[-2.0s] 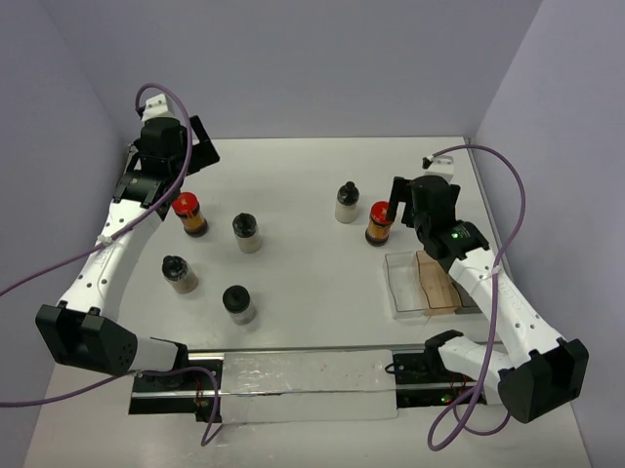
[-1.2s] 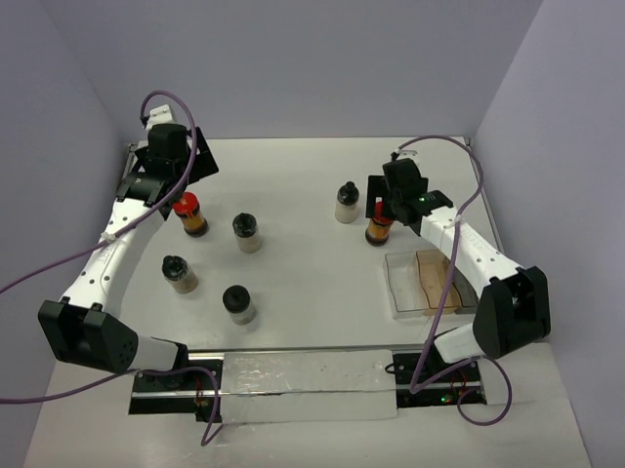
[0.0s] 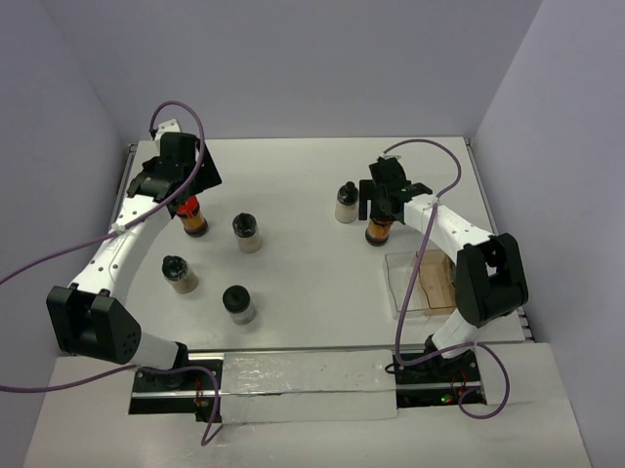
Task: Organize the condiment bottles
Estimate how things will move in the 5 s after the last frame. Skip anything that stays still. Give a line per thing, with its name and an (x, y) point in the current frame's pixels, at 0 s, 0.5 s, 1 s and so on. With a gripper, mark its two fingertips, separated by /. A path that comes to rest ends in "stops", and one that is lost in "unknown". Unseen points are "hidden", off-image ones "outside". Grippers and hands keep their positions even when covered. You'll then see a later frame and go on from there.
red-lidded sauce jar: (380, 223) (379, 212) (403, 194) (473, 241) (475, 257) (473, 251) (466, 253) (458, 246) (456, 245) (456, 245) hidden
robot's right gripper: (367, 215)/(395, 216) (369, 212)/(394, 213) (402, 178)/(430, 182) (473, 228)/(502, 242) (470, 237)/(496, 252) (471, 233)/(496, 248) (461, 236)/(486, 250) (451, 233)/(475, 245) (447, 225)/(477, 241) (424, 166)/(460, 178) (335, 189)/(367, 186)

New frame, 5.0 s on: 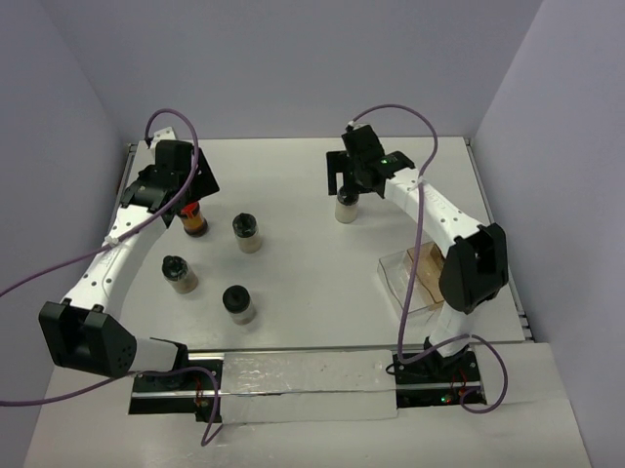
white bottle with pointed black cap: (347, 203) (347, 203) (347, 203) (353, 199) (386, 205) (435, 251) (432, 256) (428, 260) stops
robot's left gripper: (175, 198)/(208, 184) (173, 199)/(207, 186) (173, 199)/(207, 186) (173, 199)/(207, 186) (173, 200)/(207, 187) (173, 200)/(207, 188) (174, 200)/(208, 188) (176, 202)/(210, 189) (175, 212)/(208, 197) (163, 224)/(196, 206) (148, 234)/(180, 213)
robot's right gripper: (335, 189)/(367, 187) (330, 194)/(361, 191) (335, 195)/(362, 193) (338, 196)/(359, 194) (408, 189)/(433, 193) (427, 237)/(451, 244) (425, 244)/(449, 250) (419, 248)/(444, 254) (413, 215)/(447, 224) (331, 221)/(364, 213) (263, 257)/(291, 237)

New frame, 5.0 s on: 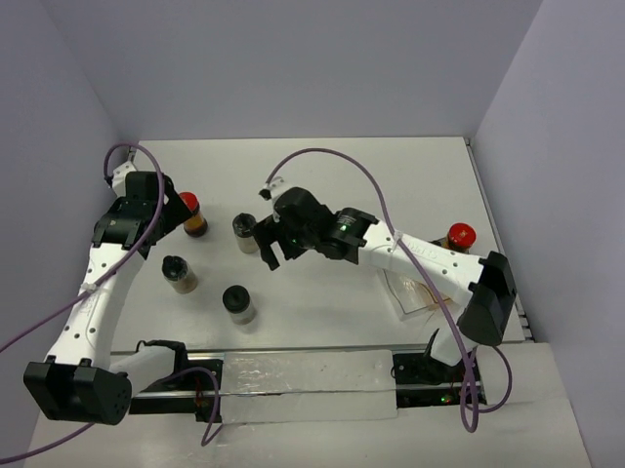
white shaker with flat black lid: (239, 304) (239, 304) (239, 304) (239, 304) (244, 301) (265, 289) (355, 241) (417, 259) (435, 272) (444, 277) (443, 280)
robot's right gripper: (263, 257)/(291, 238) (227, 293)/(252, 268) (222, 300)/(247, 275) (223, 309)/(246, 283) (228, 305)/(245, 286) (250, 285)/(270, 267) (347, 236)/(372, 228) (406, 251)/(434, 250) (428, 267)/(457, 269) (433, 270)/(462, 273) (431, 271)/(460, 274)

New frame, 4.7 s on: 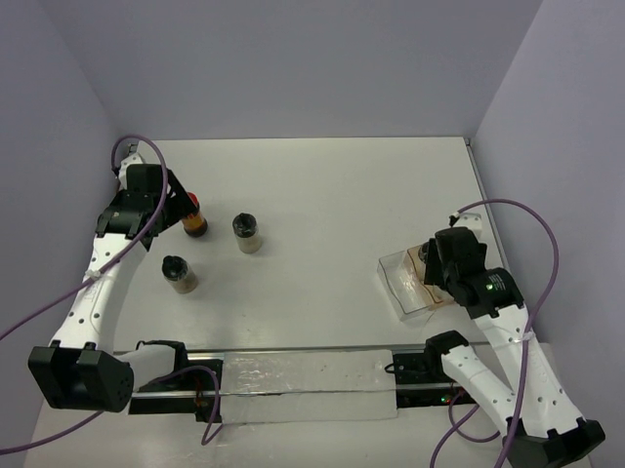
black-capped beige spice bottle: (247, 233) (247, 233) (247, 233) (247, 233) (247, 233) (247, 233) (247, 233) (247, 233) (250, 235) (290, 226) (373, 241)
robot's right gripper: (435, 272)/(463, 275) (430, 272)/(458, 276) (427, 275)/(458, 280) (426, 250)/(463, 257) (323, 190)/(360, 183) (239, 232)/(269, 216) (232, 231)/(261, 215) (230, 236)/(258, 221) (234, 234)/(255, 223) (266, 220)/(289, 209) (389, 239)/(416, 236)

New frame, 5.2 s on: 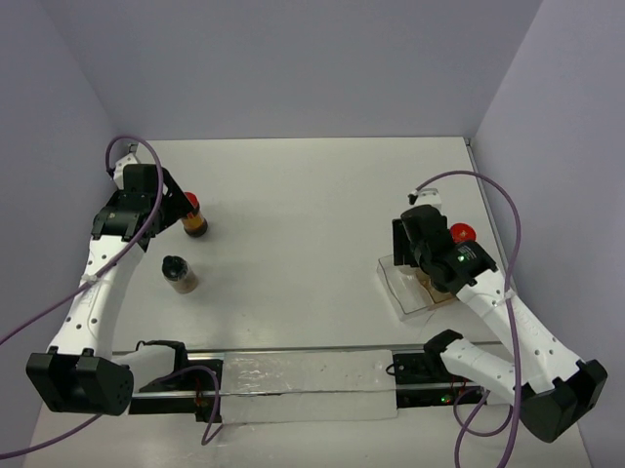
black-capped beige spice bottle: (410, 255) (415, 275) (415, 286) (413, 293) stops
black-capped brown spice bottle: (180, 274) (180, 274) (180, 274) (180, 274) (180, 274) (180, 274) (180, 274) (180, 274) (195, 267) (245, 248) (301, 258)
robot's left gripper: (151, 227)/(183, 206) (153, 227)/(184, 207) (153, 227)/(185, 208) (153, 227)/(185, 207) (153, 226)/(185, 206) (141, 233)/(174, 213) (157, 273)/(186, 250) (163, 276)/(189, 253) (167, 273)/(185, 257) (202, 233)/(226, 226) (290, 249)/(313, 252)
robot's right gripper: (400, 250)/(427, 248) (403, 271)/(430, 269) (403, 283)/(430, 280) (401, 291)/(427, 288) (397, 287)/(431, 283) (348, 228)/(384, 219) (336, 223)/(371, 214) (337, 225)/(372, 216) (337, 225)/(372, 215) (356, 217)/(394, 210) (412, 217)/(453, 220)

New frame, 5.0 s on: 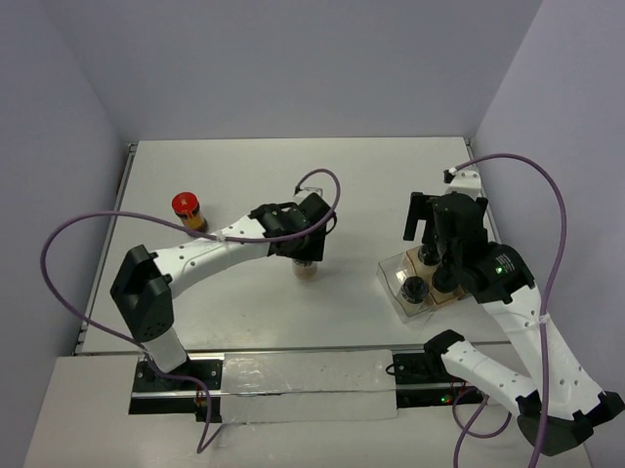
black-capped brown spice bottle: (305, 260) (323, 273) (323, 273) (323, 273) (323, 273) (323, 273) (327, 272) (371, 244) (402, 260) (402, 269) (398, 270)
robot's left gripper: (293, 251)/(316, 255) (308, 262)/(340, 268) (278, 217)/(314, 215) (180, 211)/(214, 193) (180, 219)/(214, 202) (179, 219)/(214, 202) (179, 221)/(214, 204) (182, 220)/(217, 204) stops
robot's right gripper: (412, 218)/(453, 222) (411, 225)/(451, 228) (400, 228)/(438, 229) (319, 265)/(350, 250) (306, 270)/(336, 254) (305, 270)/(333, 254) (317, 273)/(338, 261) (340, 244)/(365, 235) (394, 252)/(421, 250) (391, 265)/(417, 263) (387, 267)/(412, 265)

